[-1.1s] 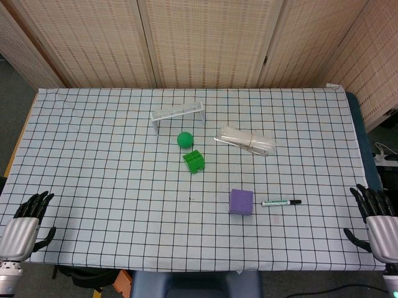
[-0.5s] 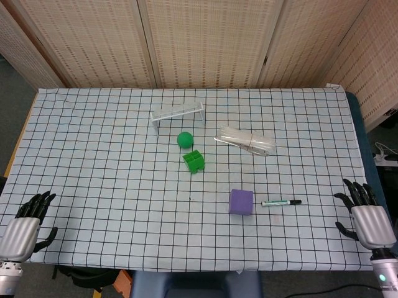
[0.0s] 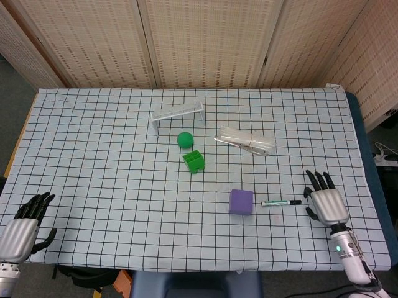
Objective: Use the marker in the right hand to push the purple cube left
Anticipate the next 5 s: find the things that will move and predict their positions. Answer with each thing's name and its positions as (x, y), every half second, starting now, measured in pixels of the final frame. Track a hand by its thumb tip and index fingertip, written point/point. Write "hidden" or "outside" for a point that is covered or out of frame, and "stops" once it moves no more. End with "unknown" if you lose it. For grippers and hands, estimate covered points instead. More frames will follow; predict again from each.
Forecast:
purple cube: (241, 202) (241, 202) (241, 202) (241, 202) (241, 202) (241, 202) (241, 202) (241, 202) (229, 204) (210, 209) (195, 214)
marker with black cap: (281, 203) (281, 203) (281, 203) (281, 202) (280, 203) (279, 203) (277, 202) (274, 201) (261, 201) (241, 202) (225, 205)
right robot hand: (307, 209)/(305, 196) (298, 206)/(295, 198) (294, 204)/(293, 199) (293, 204)/(292, 199) (292, 204)/(291, 200) (292, 205)/(291, 199) (290, 204)/(290, 199) (286, 204)/(286, 199) (272, 203)/(272, 198) (253, 202)/(252, 197) (237, 204)/(236, 199)

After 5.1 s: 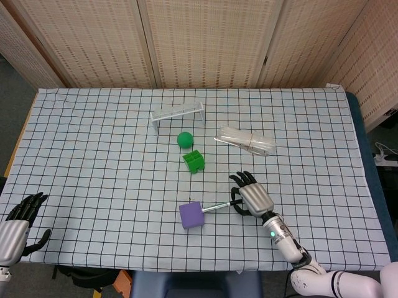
purple cube: (192, 215) (189, 217) (178, 217) (161, 217) (144, 217) (128, 218) (116, 216) (110, 214) stops
marker with black cap: (222, 206) (220, 211) (210, 213) (193, 212) (176, 212) (159, 214) (147, 214) (149, 213) (175, 210) (196, 214) (200, 220)
left robot hand: (49, 230)/(48, 196) (49, 230)/(48, 196) (49, 230)/(48, 196) (48, 231)/(46, 196) (45, 231)/(43, 196) (42, 232)/(39, 197) (40, 231)/(36, 196) (39, 231)/(35, 196) (43, 231)/(39, 197) stops
right robot hand: (234, 205)/(233, 199) (232, 209)/(231, 203) (222, 210)/(220, 205) (205, 209)/(203, 204) (188, 209)/(187, 203) (171, 210)/(170, 205) (159, 211)/(158, 205) (160, 210)/(159, 204) (188, 208)/(186, 203) (210, 212)/(204, 198) (235, 213)/(223, 183)

